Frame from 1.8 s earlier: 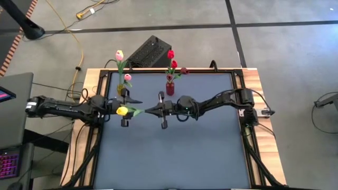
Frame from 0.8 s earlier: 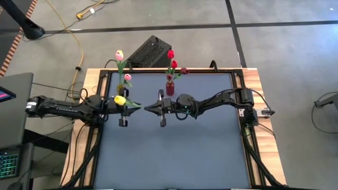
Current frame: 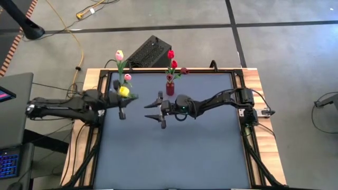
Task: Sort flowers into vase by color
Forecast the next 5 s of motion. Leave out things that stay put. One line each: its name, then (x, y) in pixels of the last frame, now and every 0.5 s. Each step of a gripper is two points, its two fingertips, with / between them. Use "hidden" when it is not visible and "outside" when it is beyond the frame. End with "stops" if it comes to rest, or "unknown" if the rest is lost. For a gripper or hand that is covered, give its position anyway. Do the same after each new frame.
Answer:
yellow tulip: (128, 94) (112, 75) (113, 77) (108, 72) (111, 65) (113, 61) (117, 63) (120, 65) (121, 69) (125, 71) (126, 71)
robot's left gripper: (139, 98)/(139, 98) (121, 78)/(121, 78) (119, 80)/(119, 80) (114, 79)/(114, 79) (113, 73)/(113, 73) (114, 69)/(114, 69) (117, 70)/(117, 71) (119, 75)/(119, 75) (118, 76)/(120, 78) (112, 79)/(117, 83) (121, 96)/(122, 101)
robot's right gripper: (145, 116)/(145, 107) (147, 120)/(146, 112) (148, 121)/(147, 113) (148, 121)/(147, 113) (148, 121)/(147, 113) (148, 121)/(147, 113) (148, 121)/(147, 113) (148, 121)/(147, 113) (148, 121)/(147, 113) (148, 121)/(148, 114) (151, 120)/(150, 113)

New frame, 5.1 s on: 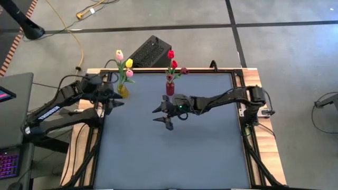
robot's left gripper: (123, 98)/(124, 103) (136, 108)/(135, 115) (141, 110)/(140, 117) (141, 111)/(140, 117) (140, 112)/(140, 117) (138, 112)/(138, 117) (135, 110)/(135, 114) (135, 110)/(135, 114) (135, 110)/(135, 115) (135, 105)/(136, 109) (135, 106)/(136, 110)
robot's right gripper: (153, 120)/(152, 113) (159, 120)/(159, 112) (167, 116)/(167, 109) (179, 106)/(180, 99) (186, 103)/(187, 96) (192, 101)/(194, 96) (200, 99)/(202, 94) (202, 102)/(205, 97) (203, 103)/(206, 98) (205, 107)/(208, 102) (205, 107)/(208, 102)

